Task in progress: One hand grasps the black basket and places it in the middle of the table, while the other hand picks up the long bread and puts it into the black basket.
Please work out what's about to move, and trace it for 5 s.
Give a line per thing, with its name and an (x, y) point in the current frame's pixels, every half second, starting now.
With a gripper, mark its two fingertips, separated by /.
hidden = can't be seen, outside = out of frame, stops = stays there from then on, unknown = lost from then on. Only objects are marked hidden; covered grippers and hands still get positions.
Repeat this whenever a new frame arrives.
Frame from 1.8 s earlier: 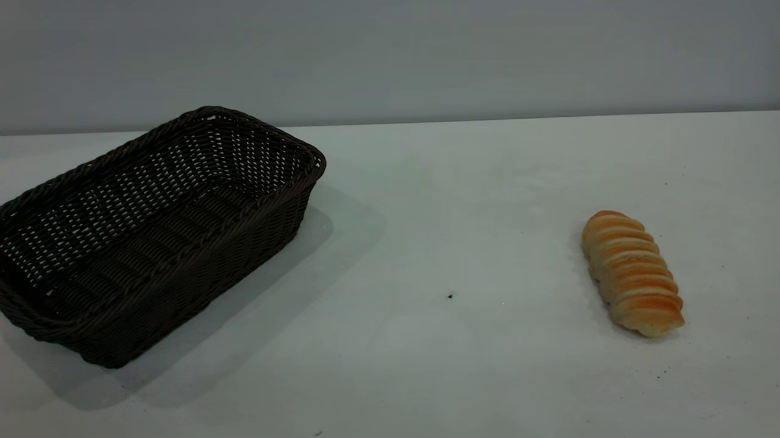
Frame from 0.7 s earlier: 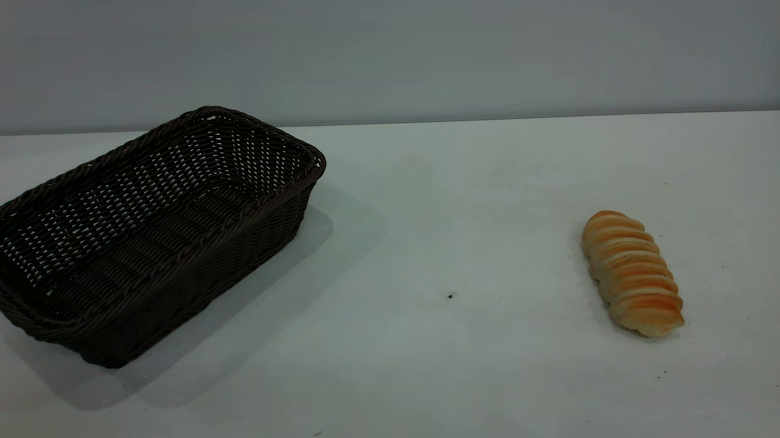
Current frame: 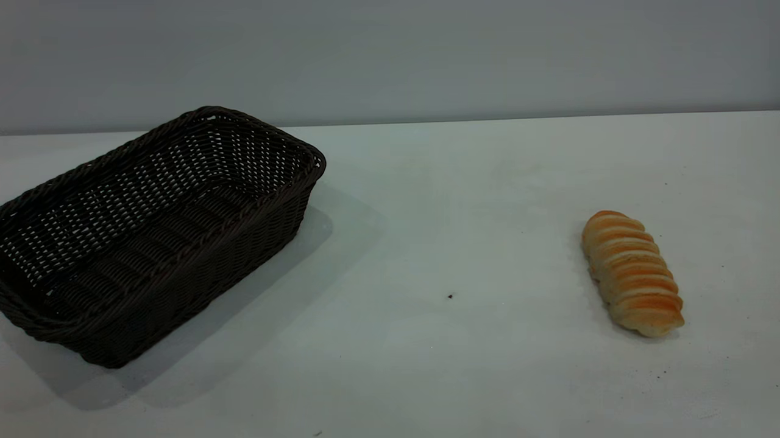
black wicker basket: (150, 236) (150, 236) (150, 236) (150, 236) (150, 236) (150, 236) (164, 228) (218, 229) (285, 252) (306, 268) (309, 272)
robot's left gripper: outside outside outside outside outside outside/(27, 293) (28, 333)/(73, 313) (62, 294)/(84, 287) (126, 275)/(142, 274) (155, 295)/(171, 293) (128, 305)/(188, 302)

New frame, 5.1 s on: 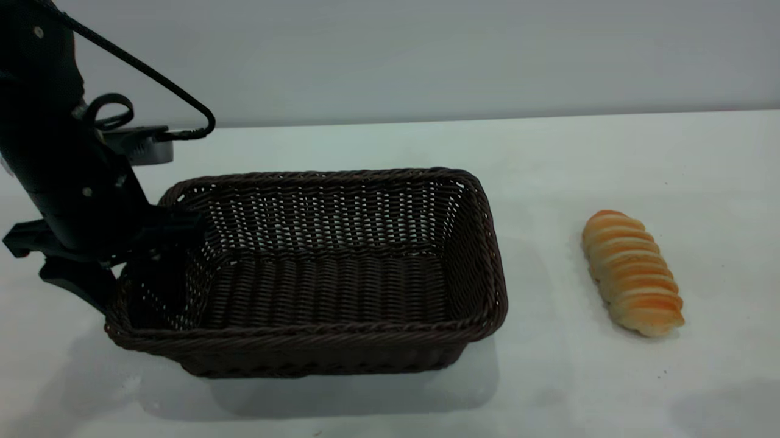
long ridged bread: (633, 273) (633, 273) (633, 273) (636, 272) (647, 240) (559, 168) (425, 193) (372, 296) stops
robot's left gripper: (121, 308)/(185, 306) (84, 221)/(145, 224) (38, 114)/(105, 114) (4, 55)/(76, 53) (4, 56)/(76, 54) (5, 53)/(77, 51) outside/(69, 36) outside/(41, 13) outside outside outside
robot's right gripper: outside (713, 253)/outside (640, 265)/(698, 254) (611, 286)/(658, 276) (660, 277)/(663, 276) (587, 113)/(591, 112) (427, 207)/(432, 204) (399, 208)/(442, 184) (565, 110)/(603, 96) outside outside

